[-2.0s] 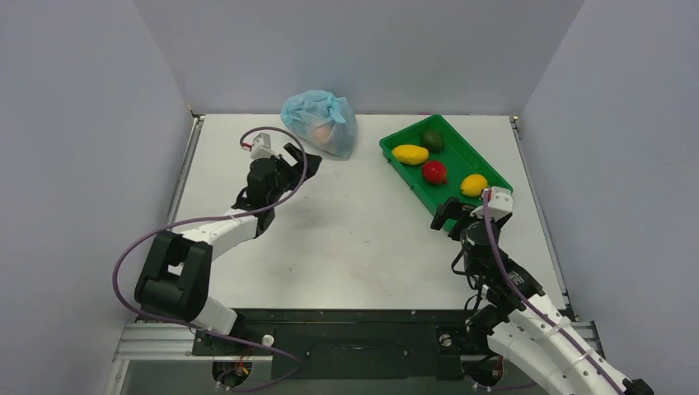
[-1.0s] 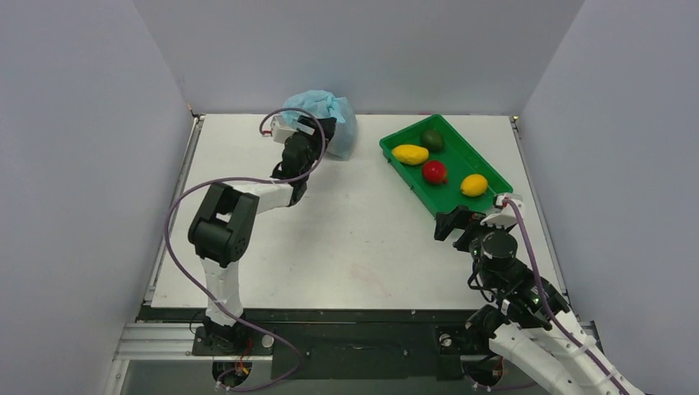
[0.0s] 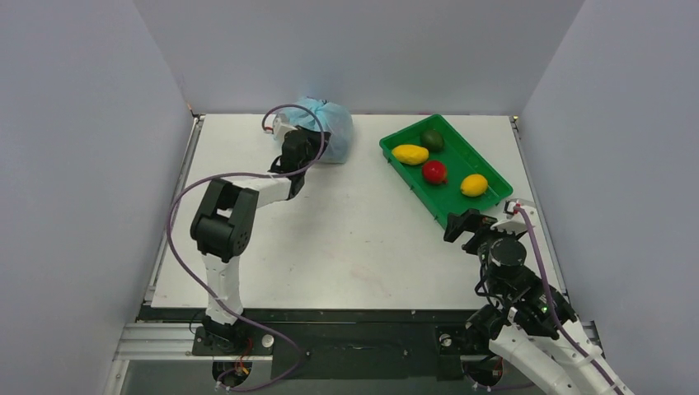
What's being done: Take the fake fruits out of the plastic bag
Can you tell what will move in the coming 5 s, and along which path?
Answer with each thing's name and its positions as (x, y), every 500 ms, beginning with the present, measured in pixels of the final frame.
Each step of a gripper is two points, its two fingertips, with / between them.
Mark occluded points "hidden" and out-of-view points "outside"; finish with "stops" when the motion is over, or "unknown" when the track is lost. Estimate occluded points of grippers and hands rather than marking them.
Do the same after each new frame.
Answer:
light blue plastic bag: (318, 131) (327, 166) (338, 209) (347, 236) (347, 246) (346, 247) (347, 247) (348, 248) (351, 252) stops
robot's left gripper: (328, 134)/(329, 134) (331, 195)/(332, 194) (345, 241)/(346, 241) (355, 288)/(355, 288) (344, 291)/(355, 291) (303, 264)/(330, 260) (310, 227)/(342, 224) (336, 232)/(355, 232) (340, 243)/(344, 242) (334, 250)/(345, 248) (339, 254)/(340, 254)
robot's right gripper: (448, 214)/(484, 223) (438, 218)/(473, 223) (413, 225)/(446, 225) (378, 244)/(400, 240) (364, 256)/(388, 250) (362, 240)/(388, 240) (360, 240)/(385, 240) (362, 242)/(379, 241) (357, 244)/(377, 242) (356, 255)/(369, 253) (361, 253)/(363, 253)

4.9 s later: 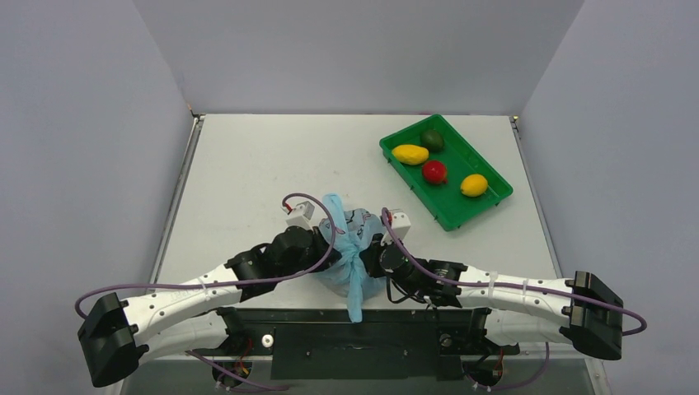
robot's left gripper: (339, 254)/(340, 254) (323, 252)/(324, 252) (298, 255)/(304, 253) (321, 230)/(345, 229) (335, 241)/(346, 242) (323, 243)/(324, 243) (304, 250)/(305, 250) (311, 252)/(312, 252) (313, 252)/(314, 252) (300, 249)/(301, 249) (292, 254)/(301, 252)
robot's right gripper: (361, 253)/(363, 253) (372, 250)/(374, 249) (384, 247)/(386, 247) (384, 248)/(386, 248) (384, 249)/(386, 249) (391, 246)/(393, 246) (394, 244)/(403, 243) (362, 249)/(383, 238) (369, 245)/(372, 244) (388, 228)/(389, 228) (377, 238)/(379, 238)

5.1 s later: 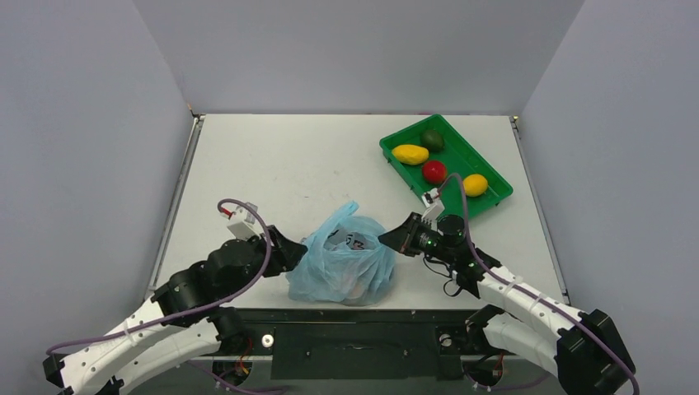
light blue plastic bag: (342, 260) (342, 261) (342, 262) (341, 265) (339, 268) (336, 266) (331, 246) (308, 200) (298, 224) stops
orange-pink fake peach: hidden hidden hidden hidden hidden (349, 288) (351, 274) (333, 220) (316, 227) (313, 228) hidden
robot's left gripper: (289, 249)/(305, 246) (322, 205)/(354, 209) (341, 213)/(366, 217) (339, 219)/(340, 219) (327, 230)/(328, 230) (326, 234)/(327, 234) (293, 197)/(294, 197) (255, 167)/(256, 166) (292, 235)/(293, 234) (288, 237)/(288, 237) (285, 241)/(285, 241)
robot's right gripper: (378, 238)/(380, 238) (382, 239)/(383, 240) (384, 242)/(385, 242) (384, 248)/(393, 246) (370, 233)/(388, 224) (339, 236)/(355, 226) (349, 188)/(351, 188) (348, 136)/(351, 136) (345, 201)/(365, 200) (317, 227)/(337, 229) (294, 213)/(313, 221)

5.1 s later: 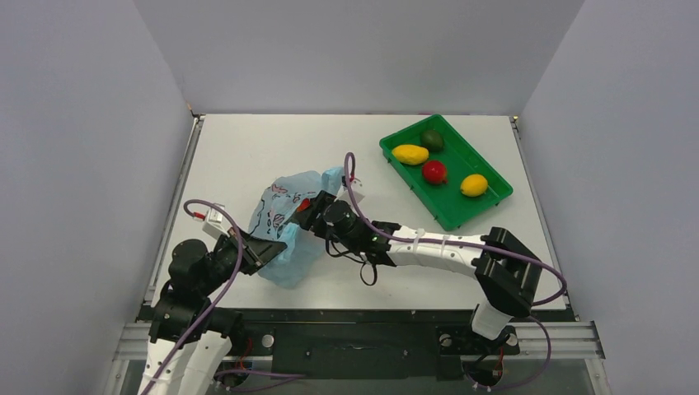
light blue plastic bag: (295, 226) (294, 227) (296, 227) (295, 228) (297, 228) (299, 229) (302, 229) (307, 227) (309, 228) (305, 223) (303, 229)
robot's left gripper: (284, 243)/(285, 243) (270, 260)/(285, 252) (242, 224)/(269, 219) (268, 221)/(293, 215) (273, 212)/(274, 211) (228, 212)/(229, 211) (258, 216)/(259, 215) (263, 212)/(263, 211) (266, 212)/(266, 211) (266, 216)/(269, 212) (262, 234)/(274, 225)
robot's right gripper: (298, 216)/(311, 221) (311, 228)/(313, 228) (319, 229)/(321, 228) (317, 230)/(319, 230) (325, 232)/(327, 232) (366, 221)/(368, 221) (349, 222)/(370, 217) (311, 255)/(333, 236) (291, 261)/(298, 254) (292, 283)/(299, 276) (307, 251)/(328, 237)

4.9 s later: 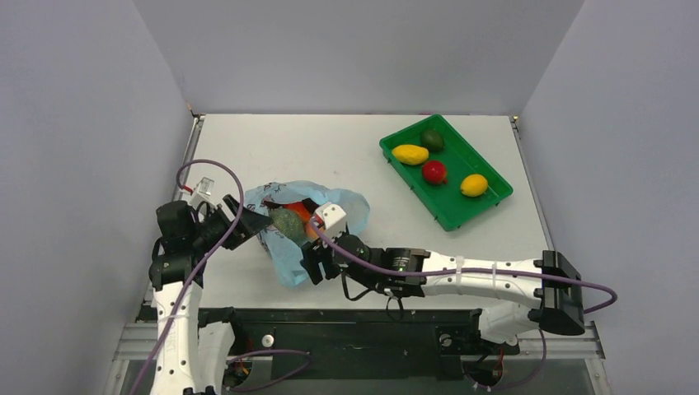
light blue plastic bag: (303, 228) (304, 231) (307, 240) (309, 240) (313, 241) (310, 237) stops
orange-pink fake peach: (316, 228) (319, 226) (318, 227) (321, 228) (322, 227) hidden hidden hidden (314, 226) (352, 209) (422, 183)
robot's left gripper: (259, 228)/(271, 219) (272, 248)/(283, 239) (289, 267)/(289, 266) (290, 263)/(291, 263) (291, 269)/(292, 269) stops
robot's right gripper: (302, 261)/(322, 245) (297, 280)/(305, 274) (305, 267)/(315, 260) (322, 253)/(335, 247) (332, 250)/(347, 243) (314, 226)/(337, 219) (308, 229)/(333, 221) (309, 232)/(332, 223) (308, 234)/(331, 222) (334, 218)/(359, 207) (407, 191)/(433, 192)

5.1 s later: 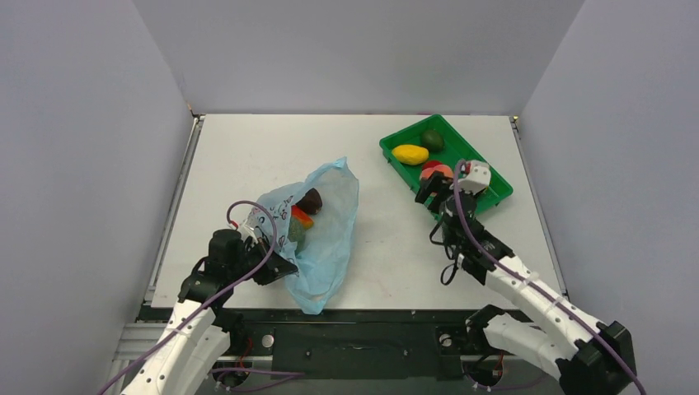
light blue plastic bag: (308, 235) (308, 235) (308, 235) (308, 235) (308, 234) (308, 233) (308, 232) (308, 232) (307, 229) (305, 223) (302, 216)
orange-pink fake peach: (438, 177) (443, 172) (448, 167) (451, 164) stops
dark purple fake fruit: (309, 201) (309, 201) (309, 201) (309, 201) (309, 201) (309, 201) (308, 200) (308, 200) (306, 197) (302, 193) (298, 188)
robot's right gripper: (424, 180)/(450, 186) (455, 141)/(476, 154) (451, 153)/(470, 164) (444, 156)/(464, 166) (441, 158)/(466, 169) (444, 156)/(471, 168) (390, 203)/(416, 206) (317, 229)/(333, 222) (300, 211)/(314, 206) (306, 199)/(325, 195) (289, 198)/(318, 192)

